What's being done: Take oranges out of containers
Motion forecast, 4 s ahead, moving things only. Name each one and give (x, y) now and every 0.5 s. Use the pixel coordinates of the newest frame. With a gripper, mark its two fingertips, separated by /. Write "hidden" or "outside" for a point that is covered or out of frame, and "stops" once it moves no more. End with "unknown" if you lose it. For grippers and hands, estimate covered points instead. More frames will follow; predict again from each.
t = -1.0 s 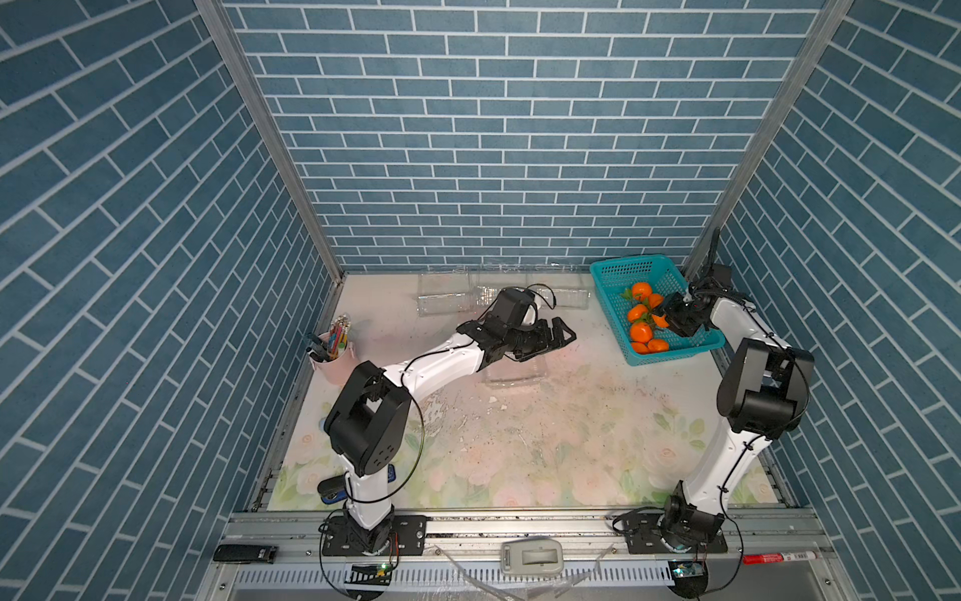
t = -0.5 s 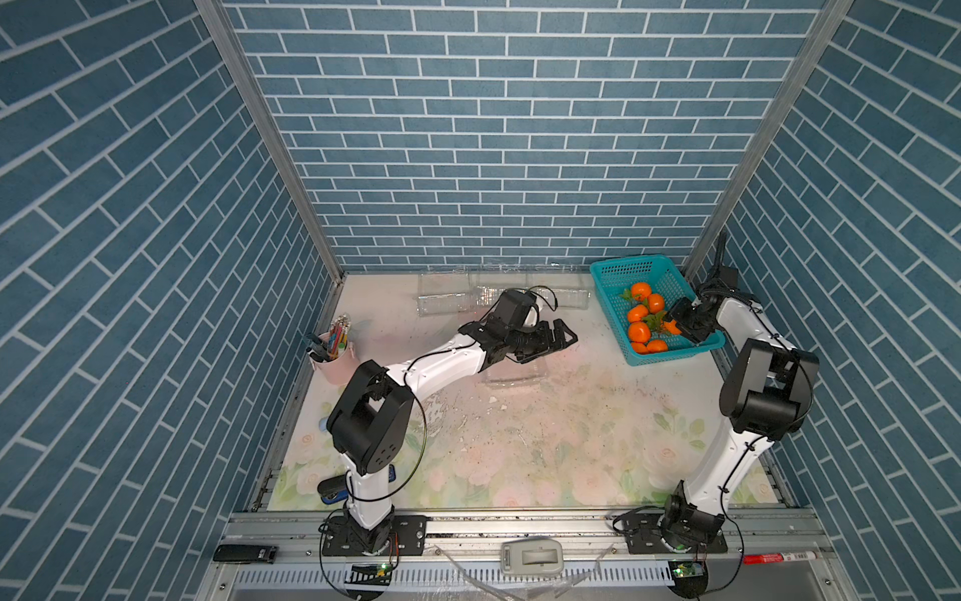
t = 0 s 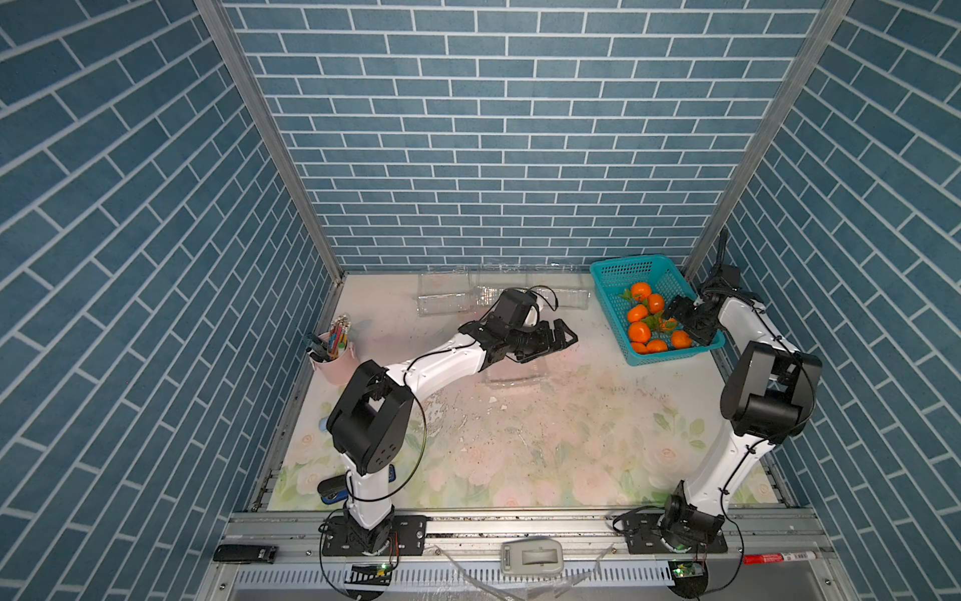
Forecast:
robot's left gripper: (548, 349)/(577, 339) (503, 323)/(536, 316) (382, 345)/(423, 336) (348, 360)/(386, 352) (353, 355)/(390, 348) (365, 358)/(402, 354) stops
robot's right gripper: (664, 317)/(690, 335) (680, 294)/(711, 315) (656, 342)/(693, 356) (651, 340)/(688, 351) stops

